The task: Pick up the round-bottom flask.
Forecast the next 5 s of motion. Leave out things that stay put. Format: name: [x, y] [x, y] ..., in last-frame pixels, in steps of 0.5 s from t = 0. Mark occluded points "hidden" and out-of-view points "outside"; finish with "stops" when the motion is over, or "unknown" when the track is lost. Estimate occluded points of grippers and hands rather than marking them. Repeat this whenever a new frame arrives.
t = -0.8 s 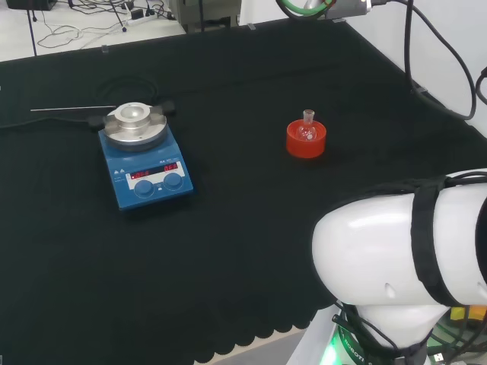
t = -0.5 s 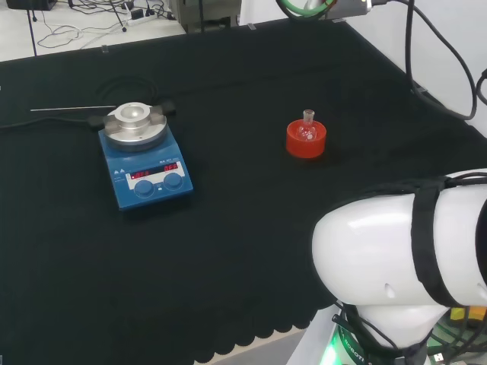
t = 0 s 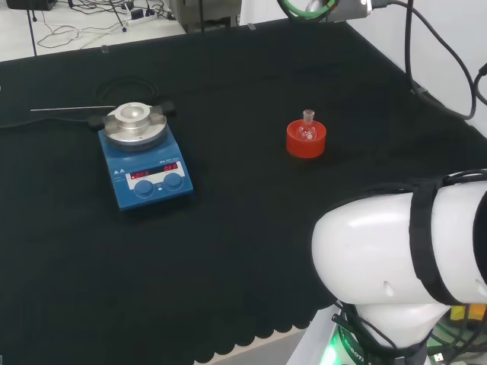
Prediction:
robot's hand: outside outside outside [300, 32] [311, 43] [313, 64] [312, 92] [309, 102] [306, 110] [307, 115] [308, 119]

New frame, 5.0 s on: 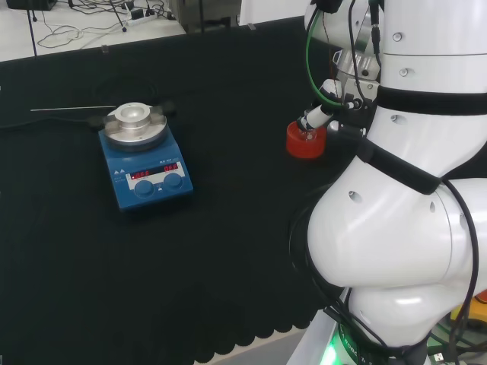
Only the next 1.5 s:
round-bottom glass flask: [307, 128] [306, 126] [304, 117] [301, 107]
robot's hand: [308, 119] [308, 118] [309, 114] [304, 102]

